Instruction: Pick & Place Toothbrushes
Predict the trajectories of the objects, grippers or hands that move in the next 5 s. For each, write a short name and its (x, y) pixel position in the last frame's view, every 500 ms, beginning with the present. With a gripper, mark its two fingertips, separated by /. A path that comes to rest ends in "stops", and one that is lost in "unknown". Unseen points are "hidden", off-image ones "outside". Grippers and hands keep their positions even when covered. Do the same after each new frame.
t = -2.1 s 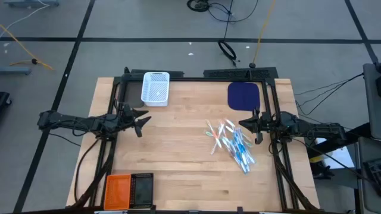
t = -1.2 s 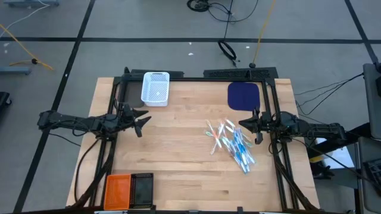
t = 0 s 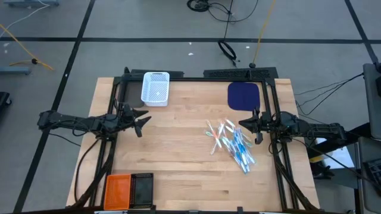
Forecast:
white and purple wrapped toothbrush: (244, 144) (244, 144) (244, 144) (244, 144) (244, 144) (244, 144) (244, 144) (241, 139) (237, 134) (234, 129) (218, 124)
robot's right gripper: (237, 125)/(237, 124) (238, 123)/(238, 122) (238, 124)/(238, 124) (240, 125)/(241, 125) (242, 129)/(242, 128) (240, 131)/(243, 128) (241, 129)/(244, 126) (239, 131)/(241, 129) (238, 129)/(238, 129) (228, 115)/(228, 115) (215, 108)/(215, 108)

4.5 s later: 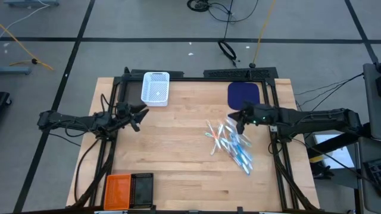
white and purple wrapped toothbrush: (234, 129) (218, 124) (201, 118) (196, 117) (196, 117) (196, 117) (189, 112) (172, 101) (154, 92) (135, 84) (132, 84)
robot's left gripper: (147, 106)/(149, 110) (150, 107)/(151, 111) (161, 109)/(162, 114) (182, 111)/(183, 118) (196, 115)/(197, 121) (196, 115)/(196, 116) (195, 115)/(195, 116) (175, 103)/(175, 103) (144, 88)/(144, 88) (129, 82)/(129, 82) (128, 82)/(129, 82)
robot's right gripper: (228, 115)/(228, 115) (215, 108)/(215, 108) (199, 106)/(199, 106) (194, 106)/(194, 106) (194, 106)/(194, 106) (194, 107)/(194, 107) (194, 107)/(194, 106) (200, 108)/(201, 102) (202, 120)/(203, 115) (202, 126)/(203, 121) (202, 126)/(203, 121)

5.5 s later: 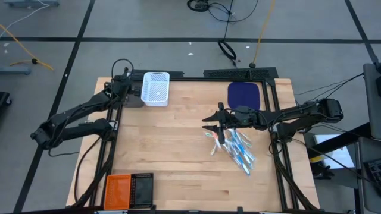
blue wrapped toothbrush: (239, 146) (239, 146) (239, 146) (239, 146) (239, 146) (239, 146) (239, 146) (239, 146) (238, 145) (231, 139) (217, 127)
robot's left gripper: (127, 83)/(128, 83) (124, 82)/(129, 83) (132, 84)/(137, 85) (157, 97)/(159, 101) (166, 107)/(167, 111) (170, 110)/(171, 115) (170, 110)/(171, 115) (170, 111)/(171, 115) (170, 111)/(171, 115) (170, 110)/(171, 115) (172, 106)/(173, 111)
robot's right gripper: (202, 126)/(203, 121) (202, 126)/(203, 121) (205, 129)/(206, 124) (210, 130)/(211, 127) (227, 133)/(228, 130) (235, 137)/(237, 134) (235, 138)/(237, 135) (235, 139)/(237, 136) (236, 138)/(236, 138) (231, 130)/(231, 130) (213, 116)/(213, 116)

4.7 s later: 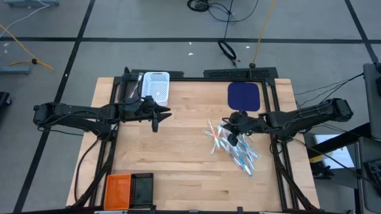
blue wrapped toothbrush: (226, 135) (211, 122) (206, 122) (206, 122) (206, 122) (206, 123) (206, 124) (200, 125) (173, 137) (154, 162) (142, 170)
robot's left gripper: (171, 109)/(172, 114) (174, 108)/(175, 112) (186, 114)/(186, 119) (200, 119)/(200, 124) (206, 119)/(206, 124) (207, 120)/(207, 124) (207, 122)/(207, 122) (203, 124)/(203, 124) (175, 134)/(175, 134) (157, 160)/(157, 160) (146, 170)/(146, 170)
robot's right gripper: (223, 126)/(223, 126) (210, 112)/(210, 112) (206, 113)/(206, 113) (206, 113)/(206, 113) (206, 113)/(206, 113) (206, 114)/(206, 114) (205, 115)/(205, 115) (208, 120)/(209, 114) (210, 127)/(211, 121) (212, 138)/(213, 132) (215, 142)/(214, 136)

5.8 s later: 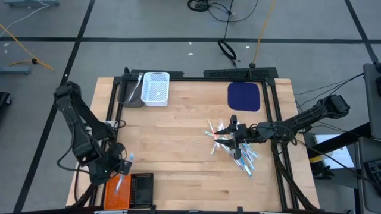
blue wrapped toothbrush: (124, 174) (120, 180) (118, 184) (118, 185) (122, 185) stops
robot's left gripper: (127, 169)/(127, 169) (122, 174)/(122, 175) (122, 177)/(122, 177) (122, 178)/(123, 179) (120, 178)/(125, 180) (131, 167)/(134, 170) (146, 146)/(148, 150) (159, 136)/(161, 141) (169, 135)/(171, 140) stops
robot's right gripper: (215, 140)/(214, 134) (215, 139)/(215, 134) (215, 139)/(215, 134) (215, 139)/(215, 134) (215, 139)/(215, 134) (215, 139)/(215, 133) (219, 134)/(220, 129) (230, 131)/(233, 127) (234, 138)/(236, 134) (235, 141)/(237, 138) (237, 140)/(237, 140)

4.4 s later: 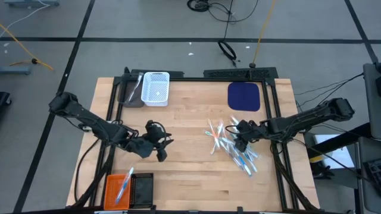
blue wrapped toothbrush: (247, 148) (244, 145) (241, 143) (233, 141) (222, 139) (213, 138) stops
robot's left gripper: (172, 135)/(174, 140) (172, 135)/(174, 140) (172, 135)/(174, 140) (175, 135)/(177, 140) (181, 132)/(183, 137) (195, 136)/(196, 141) (199, 130)/(201, 139) (200, 128)/(202, 137) (212, 134)/(214, 143) (218, 136)/(219, 146) (218, 138)/(219, 145)
robot's right gripper: (235, 140)/(237, 137) (237, 141)/(237, 140) (233, 136)/(233, 136) (222, 132)/(222, 132) (215, 133)/(215, 133) (211, 133)/(211, 133) stops

